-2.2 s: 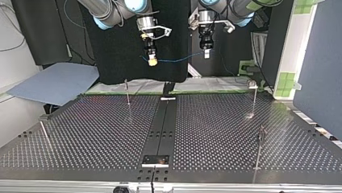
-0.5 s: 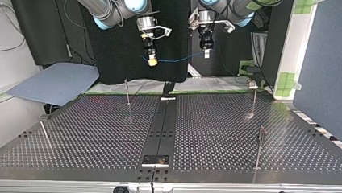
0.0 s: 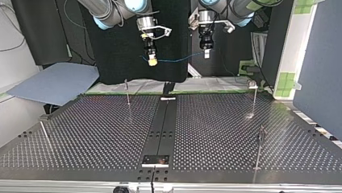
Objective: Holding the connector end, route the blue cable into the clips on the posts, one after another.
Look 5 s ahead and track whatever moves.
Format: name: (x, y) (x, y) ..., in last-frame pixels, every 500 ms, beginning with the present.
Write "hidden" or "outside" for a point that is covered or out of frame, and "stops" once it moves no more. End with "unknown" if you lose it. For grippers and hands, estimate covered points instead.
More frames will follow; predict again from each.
robot's right gripper: (153, 61) (153, 61) (153, 61) (153, 61) (153, 61) (153, 61) (153, 61) (153, 61) (154, 56) stops

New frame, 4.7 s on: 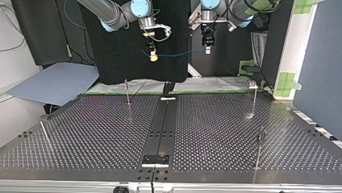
blue cable: (189, 52) (189, 52) (190, 59) (191, 66) (194, 74) (199, 81) (208, 88) (216, 93) (227, 100) (231, 103) (234, 105)
robot's left gripper: (207, 51) (207, 53) (208, 56) (210, 58) (214, 67) (224, 79) (237, 86) (242, 91) (260, 103) (263, 107) (263, 112)
robot's right gripper: (154, 56) (153, 54) (155, 63) (157, 76) (158, 89) (159, 87) (169, 93) (181, 99) (189, 104) (198, 103) (199, 109)

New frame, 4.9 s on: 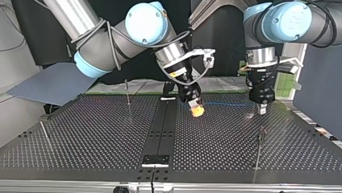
blue cable: (233, 105) (238, 107) (243, 109) (249, 111) (253, 115) (257, 120) (258, 123) (255, 124) (253, 125) (250, 131) (247, 134)
robot's left gripper: (262, 110) (266, 113) (273, 119) (278, 122) (281, 126) (294, 132) (295, 140) (288, 141) (287, 143) (284, 148) (283, 149)
robot's right gripper: (198, 107) (202, 111) (218, 109) (224, 113) (226, 115) (227, 117) (229, 121) (225, 122) (221, 124) (212, 129) (206, 131)

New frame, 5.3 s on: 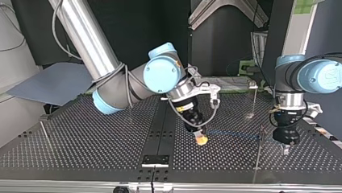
blue cable: (246, 135) (246, 137) (244, 137) (242, 136) (241, 136) stops
robot's left gripper: (285, 151) (283, 153) (279, 153) (275, 151) (282, 151) (265, 140) (265, 128) (274, 128) (273, 127) (271, 121) (267, 119)
robot's right gripper: (202, 135) (204, 140) (201, 141) (199, 141) (196, 143) (194, 144) (193, 147) (189, 148) (192, 145) stops

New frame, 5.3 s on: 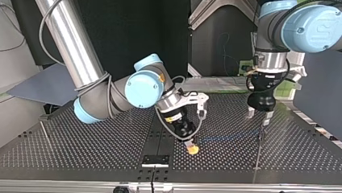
robot's left gripper: (257, 117) (257, 116) (259, 116) (259, 116) (243, 115) (230, 110) (236, 112) (242, 117) (249, 126) (246, 129) (242, 132)

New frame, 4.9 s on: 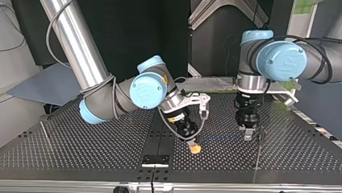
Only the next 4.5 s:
blue cable: (240, 136) (240, 138) (240, 138) (240, 139) (240, 139) (239, 139) (239, 140) (235, 133) (231, 127) (224, 116)
robot's left gripper: (244, 132) (242, 136) (241, 141) (240, 143) (238, 142) (238, 142) (239, 144) (230, 139) (220, 130) (210, 116)
robot's right gripper: (196, 143) (195, 144) (195, 145) (194, 144) (194, 144) (193, 144) (193, 144) (190, 141) (185, 127) (178, 115)

